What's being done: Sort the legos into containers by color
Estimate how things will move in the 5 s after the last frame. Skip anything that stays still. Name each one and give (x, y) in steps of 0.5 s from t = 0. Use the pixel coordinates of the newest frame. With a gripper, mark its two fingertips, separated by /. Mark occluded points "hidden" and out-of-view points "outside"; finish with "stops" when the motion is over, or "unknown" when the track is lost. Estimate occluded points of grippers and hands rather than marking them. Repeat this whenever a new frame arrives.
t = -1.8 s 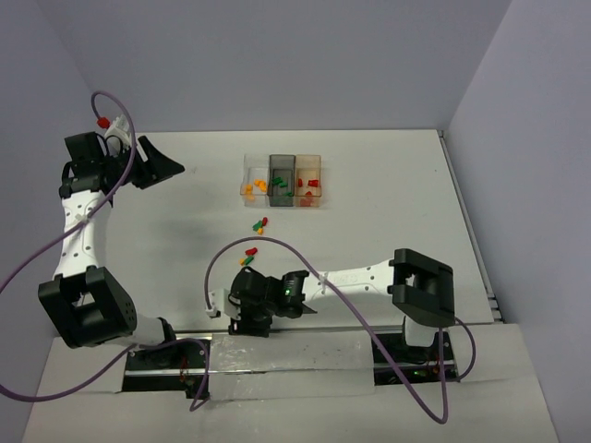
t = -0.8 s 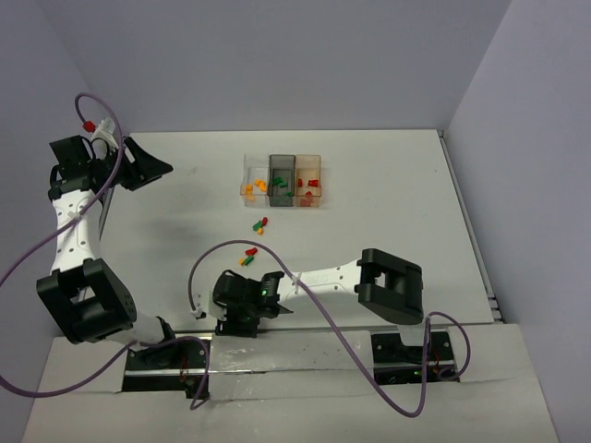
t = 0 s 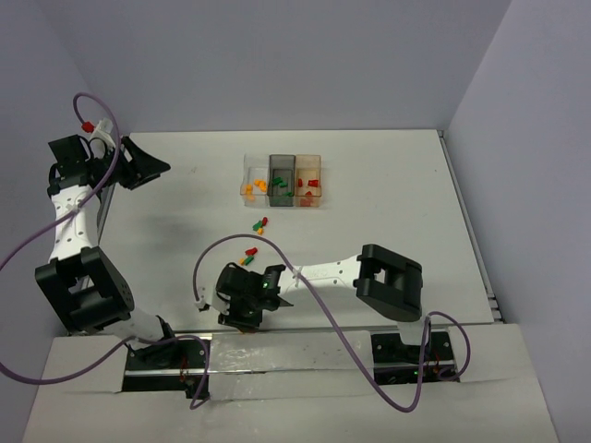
orange lego brick: (244, 330) (246, 305) (253, 297) (255, 296) (256, 296) (257, 287) (257, 255) (257, 244) hidden (252, 234) (250, 196)
robot's left gripper: (159, 173)/(169, 165) (160, 172)/(169, 164) (160, 171)/(169, 164) (160, 171)/(169, 164) (160, 172)/(169, 165) (180, 198)/(189, 192) (235, 230)/(241, 228) (251, 243)/(256, 241) (258, 246)/(259, 245) (251, 238)/(252, 238) (240, 183)/(243, 183)
robot's right gripper: (243, 329)/(243, 321) (249, 303)/(250, 297) (259, 299)/(262, 286) (262, 297)/(264, 286) (263, 294)/(264, 290) (264, 282)/(265, 278) (265, 250)/(267, 246) (263, 243)/(265, 239) (263, 244)/(265, 239) (266, 245)/(267, 241) (283, 229)/(285, 225)

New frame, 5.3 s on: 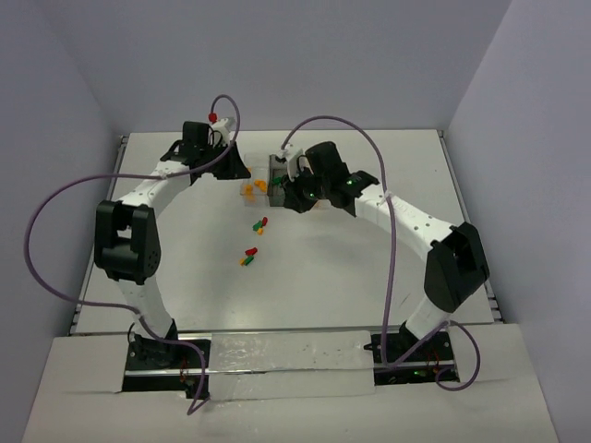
red lego brick: (251, 251) (251, 251) (251, 251) (251, 251) (251, 251) (251, 251) (251, 251) (252, 246) (253, 241) (254, 236) (255, 228)
green lego brick: (248, 260) (248, 260) (248, 260) (248, 260) (248, 260) (248, 260) (248, 260) (250, 255) (253, 250) (255, 245) hidden
orange lego brick: (242, 262) (242, 262) (242, 262) (242, 262) (242, 262) (242, 262) (242, 262) (244, 257) (247, 252) (249, 247) (252, 240)
robot's left gripper: (247, 175)/(249, 175) (249, 169)/(254, 169) (244, 162)/(258, 162) (228, 159)/(248, 163) (227, 207)/(241, 214) (245, 238)/(254, 247) (250, 242)/(259, 249) (252, 245)/(259, 251) (254, 249)/(256, 251) (259, 230)/(261, 231) (257, 206)/(260, 206)
robot's right gripper: (285, 204)/(288, 201) (285, 191)/(288, 189) (297, 177)/(300, 175) (302, 175)/(309, 173) (302, 178)/(312, 175) (311, 183)/(321, 180) (314, 191)/(324, 188) (315, 190)/(325, 187) (315, 190)/(325, 186) (309, 196)/(320, 193) (285, 202)/(297, 200)

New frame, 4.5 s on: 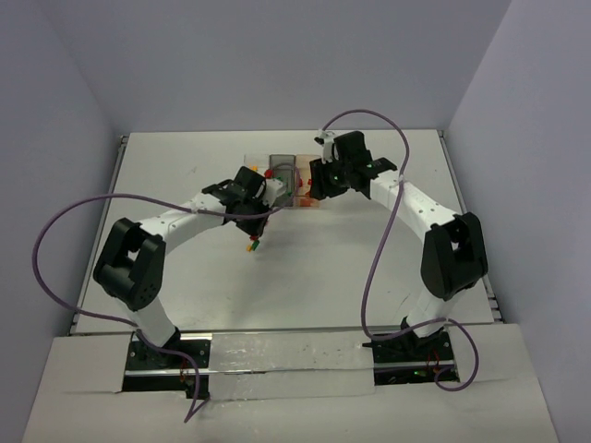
red lego brick: (254, 236) (255, 228) (256, 219) (257, 210) hidden hidden (291, 178) (305, 185) hidden hidden hidden
orange lego brick: (249, 247) (252, 240) (254, 232) (257, 224) (271, 219) (296, 209) (330, 194) (333, 193) (311, 195) (283, 200) (277, 206)
robot's left gripper: (258, 233)/(261, 234) (257, 206)/(260, 206) (257, 204)/(260, 204) (259, 205)/(262, 205) (258, 203)/(261, 203) (251, 188)/(253, 188) (300, 164)/(302, 165) (305, 164)/(317, 166) (275, 175)/(282, 174) (278, 194)/(280, 196) (279, 201)/(280, 204)
robot's right gripper: (310, 195)/(321, 192) (287, 201)/(300, 199) (263, 222)/(272, 220) (257, 219)/(267, 218) (260, 218)/(263, 218) (292, 205)/(294, 206) (334, 188)/(337, 188) (336, 189)/(338, 189) (324, 182)/(326, 182) (281, 199)/(282, 198) (279, 202)/(280, 201)

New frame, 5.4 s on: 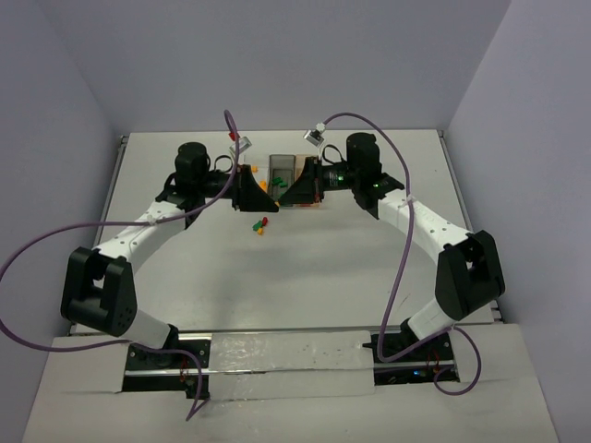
orange lego brick: (260, 231) (260, 231) (260, 231) (260, 231) (260, 231) (260, 231) (260, 231) (261, 231) (262, 231) (266, 232) (274, 232)
robot's left gripper: (279, 207)/(279, 207) (252, 183)/(252, 183) (245, 167)/(245, 167) (252, 173)/(257, 173) (246, 177)/(256, 177) (250, 209)/(256, 211) (249, 223)/(264, 227) (255, 221)/(269, 226) (257, 221)/(268, 225) (261, 225)/(265, 227) (275, 221)/(279, 224)
robot's right gripper: (279, 200)/(279, 200) (291, 185)/(293, 185) (278, 163)/(281, 162) (279, 176)/(283, 176) (278, 182)/(288, 179) (290, 178)/(301, 175) (298, 186)/(309, 183) (300, 188)/(311, 185) (302, 189)/(313, 187) (303, 193)/(314, 191) (292, 205)/(307, 203)

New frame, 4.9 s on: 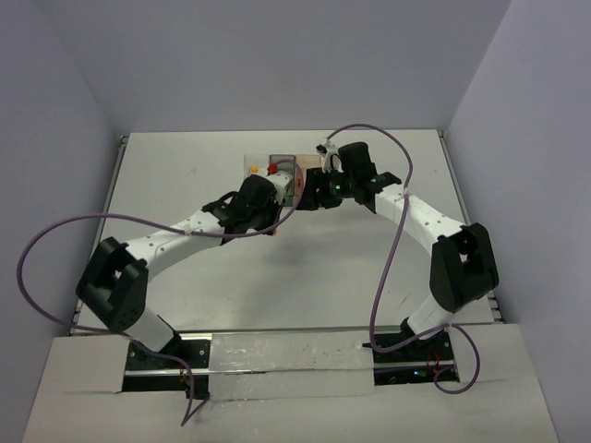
green lego brick: hidden hidden hidden hidden hidden (284, 217) (288, 217) (326, 207) (356, 196) (359, 194) (362, 192)
orange lego brick: (274, 232) hidden hidden hidden (282, 229) (289, 255) (308, 303) (320, 325) hidden hidden hidden
robot's left gripper: (272, 221)/(276, 224) (277, 219)/(281, 222) (279, 220)/(283, 222) (279, 220)/(283, 223) (281, 218)/(285, 221) (270, 209)/(289, 220) (257, 195)/(274, 204) (288, 274)/(290, 290) (314, 323)/(310, 335) (321, 320)/(318, 335) (320, 318)/(319, 336)
robot's right gripper: (297, 206)/(309, 204) (286, 207)/(296, 206) (285, 212)/(291, 214) (284, 217)/(289, 219) (282, 215)/(285, 218) (285, 214)/(286, 216) (289, 212)/(290, 213) (337, 198)/(339, 199) (364, 192)/(366, 194) (366, 190)/(368, 191) (368, 188)/(370, 189)

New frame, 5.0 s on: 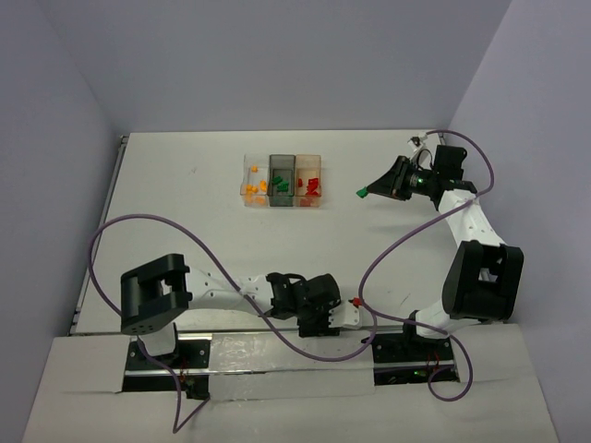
red lego brick: hidden hidden hidden hidden hidden hidden hidden hidden hidden (304, 212) (295, 221)
green lego brick: (362, 192) (364, 192) (364, 192) (364, 192) (364, 192) (364, 191) (361, 191) (345, 197) (326, 205) (303, 218) (288, 231)
robot's left gripper: (320, 318)/(320, 335) (323, 317)/(323, 330) (322, 317)/(322, 323) (320, 311)/(321, 315) (317, 300)/(318, 304) (282, 221)/(284, 224) (251, 176)/(254, 178) (251, 176)/(257, 179) (254, 175)/(264, 180) (265, 196)/(268, 204) (275, 218)/(275, 226)
robot's right gripper: (368, 188)/(371, 189) (370, 187)/(372, 188) (370, 187)/(372, 188) (370, 187)/(372, 188) (370, 187)/(372, 188) (370, 186)/(372, 187) (367, 187)/(369, 188) (349, 193)/(351, 194) (331, 197)/(332, 197) (303, 214)/(303, 213) (292, 226)/(292, 224)

